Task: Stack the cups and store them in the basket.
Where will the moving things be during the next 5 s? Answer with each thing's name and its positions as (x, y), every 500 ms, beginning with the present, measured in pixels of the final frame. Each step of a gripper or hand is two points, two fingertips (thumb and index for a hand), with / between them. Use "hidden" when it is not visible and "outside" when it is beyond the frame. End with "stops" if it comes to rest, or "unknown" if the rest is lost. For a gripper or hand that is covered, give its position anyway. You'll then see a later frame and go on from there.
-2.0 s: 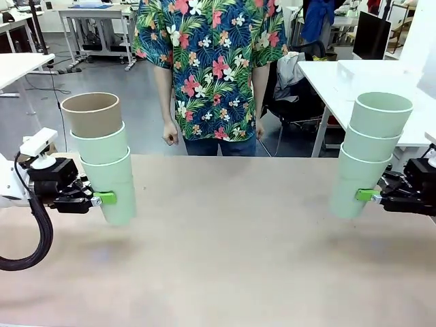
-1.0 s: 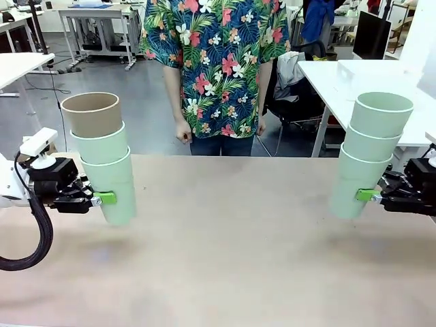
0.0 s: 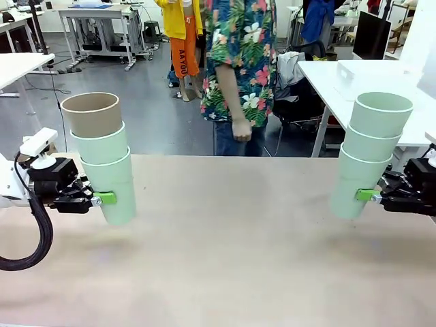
white plastic basket: (377, 80) (376, 80) (374, 80) (371, 78) (366, 74) (358, 61) (347, 60) (344, 60) (343, 65) (313, 83) (267, 106)
hand on the left: (249, 138)/(245, 140) (303, 107)/(301, 111) (357, 75)/(357, 82) (366, 60)/(365, 67) (345, 55)/(342, 61) (390, 57)/(383, 66) (368, 55)/(363, 63) (360, 54)/(355, 60) (346, 60)/(341, 64) (291, 76)/(284, 81) (213, 86)/(213, 97)
hand on the right: outside outside (317, 70)/(311, 74) (346, 72)/(344, 75) (394, 74)/(399, 76) outside (332, 35)/(327, 41) (331, 35)/(327, 41) (342, 39)/(339, 42) (337, 56)/(342, 58) (313, 78)/(320, 82)

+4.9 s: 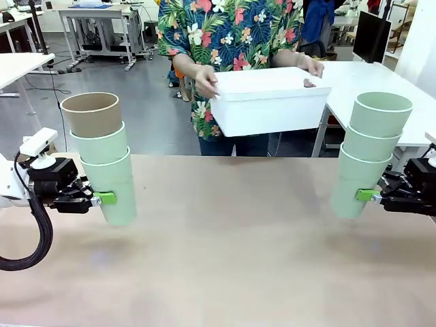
white plastic basket: (270, 101) (257, 125) (244, 149) (234, 175) (240, 189) (245, 190) (242, 183) stops
hand on the left: (217, 82)/(218, 93) (196, 102)/(194, 114) (174, 123)/(171, 134) (157, 145)/(151, 156) (161, 158)/(153, 170) (166, 156)/(158, 170) (165, 149)/(157, 163) (162, 152)/(154, 163) (159, 163)/(152, 170) (159, 169)/(152, 176) (159, 174)/(152, 181)
hand on the right: (314, 74)/(320, 77) (311, 98)/(318, 103) (308, 122)/(315, 128) (309, 148)/(316, 155) (316, 160)/(323, 168) (320, 162)/(328, 170) (318, 156)/(325, 163) (315, 147)/(323, 155) (314, 139)/(322, 147) (312, 136)/(321, 145) (311, 135)/(320, 144)

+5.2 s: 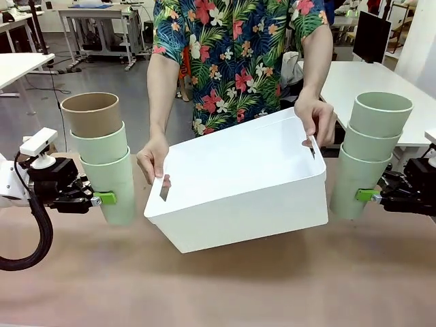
green and brown cup stack: (104, 157) (123, 134) (146, 105) (195, 106) (218, 142) (225, 160) (228, 174) (229, 184) (227, 188) (228, 192) (225, 208)
hand on the right: (311, 134)/(320, 144) (312, 135)/(320, 145) (314, 137)/(322, 146) (313, 138)/(322, 148) (312, 138)/(320, 148) (310, 138)/(318, 148) (308, 137)/(316, 147) (307, 137)/(315, 147) (309, 140)/(317, 150) (309, 143)/(317, 152) (307, 144)/(315, 153)
robot's left gripper: (117, 198)/(132, 176) (115, 187)/(129, 165) (137, 156)/(149, 138) (185, 146)/(189, 131) (204, 174)/(205, 157) (218, 190)/(216, 174) (224, 199)/(221, 182) (226, 207)/(223, 189) (229, 206)/(225, 186) (228, 199)/(225, 179) (192, 168)/(197, 150)

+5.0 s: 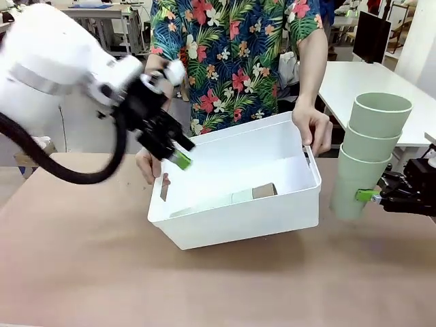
green and brown cup stack: (225, 208) (222, 203) (226, 197) (227, 196) (225, 196) (235, 199) (246, 201) (247, 202) (245, 202) (245, 205) (248, 207)
green cup stack: (368, 153) (368, 153) (368, 153) (368, 153) (368, 153) (368, 153) (368, 153) (368, 153) (373, 127) (353, 89) (291, 88)
white plastic basket: (237, 181) (232, 178) (233, 175) (233, 174) (231, 175) (228, 173) (225, 171) (228, 171) (226, 172) (226, 175) (228, 177)
hand on the left: (157, 176)/(151, 183) (151, 162)/(146, 171) (150, 144)/(145, 154) (151, 139)/(146, 149) (152, 137)/(146, 148) (152, 127)/(146, 137) (153, 117)/(145, 127) (155, 116)/(147, 127) (153, 117)/(146, 129) (153, 120)/(146, 131) (155, 122)/(148, 134)
hand on the right: (307, 144)/(315, 153) (309, 145)/(317, 154) (315, 147)/(322, 156) (317, 150)/(324, 159) (316, 154)/(322, 163) (312, 161)/(318, 169) (309, 167)/(315, 174) (312, 166)/(317, 174) (310, 168)/(315, 176) (311, 170)/(316, 178) (314, 172)/(318, 180)
robot's left gripper: (192, 168)/(197, 150) (89, 131)/(105, 109) (47, 133)/(66, 109) stops
robot's right gripper: (344, 174)/(356, 193) (344, 174)/(356, 193) (344, 174)/(356, 194) (344, 174)/(356, 194) (344, 174)/(356, 194) (344, 174)/(356, 194) (344, 174)/(356, 194) (344, 174)/(356, 194) (353, 154)/(365, 173) (349, 112)/(356, 130) (300, 112)/(297, 130)

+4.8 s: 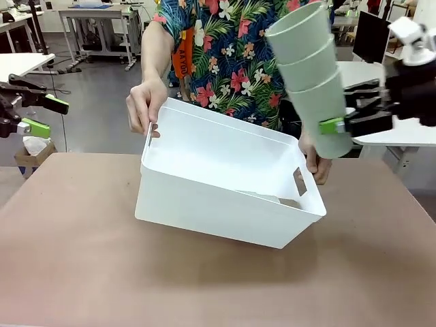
green and brown cup stack: (247, 206) (251, 208) (251, 208) (251, 208) (251, 208) (251, 207) (250, 207) (249, 206) (248, 202) (246, 194) (245, 185)
green cup stack: (314, 80) (256, 99) (239, 127) (233, 145) (234, 158) (238, 164) (236, 174) (235, 178) (233, 175) (235, 170) (237, 164)
white plastic basket: (227, 176) (231, 178) (230, 178) (231, 178) (231, 178) (231, 178) (231, 178) (230, 176) (228, 173) (227, 168) (227, 163)
hand on the right: (313, 172)/(317, 180) (316, 173)/(320, 181) (316, 173)/(321, 181) (316, 173)/(321, 181) (317, 173)/(321, 181) (316, 172)/(321, 181) (314, 173)/(319, 181) (313, 172)/(317, 180) (311, 167)/(316, 175) (311, 156)/(316, 164) (311, 143)/(317, 152)
robot's right gripper: (320, 110)/(321, 127) (276, 120)/(270, 139) (257, 140)/(250, 161) (252, 155)/(244, 177) (253, 163)/(246, 185) (257, 166)/(250, 188) (257, 159)/(249, 184) (264, 147)/(258, 171) (320, 116)/(324, 135) (402, 101)/(423, 116) (410, 106)/(430, 121)

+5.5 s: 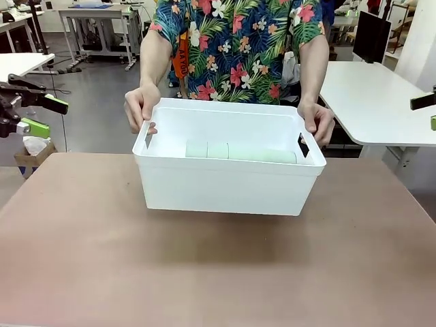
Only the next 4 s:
green and brown cup stack: (244, 176) (243, 169) (241, 146) (242, 123) (244, 114) (253, 105) (276, 98) (306, 88) (337, 78)
green cup stack: (240, 158) (240, 152) (238, 133) (239, 113) (242, 104) (248, 97) (268, 91) (305, 80) (342, 70)
white plastic basket: (227, 157) (227, 151) (228, 132) (229, 114) (234, 107) (244, 101) (269, 93) (302, 81) (336, 68)
hand on the left: (146, 119)/(141, 130) (148, 113)/(143, 125) (155, 95)/(149, 105) (167, 80)/(162, 90) (175, 77)/(170, 86) (185, 74)/(183, 84) (217, 71)/(216, 81) (272, 67)/(268, 74) (327, 63)/(321, 68)
hand on the right: (311, 131)/(317, 140) (309, 124)/(316, 134) (305, 106)/(312, 115) (297, 89)/(304, 97) (295, 84)/(300, 91) (298, 77)/(304, 84) (313, 66)/(320, 71) (332, 53)/(337, 57) (352, 39)/(355, 42)

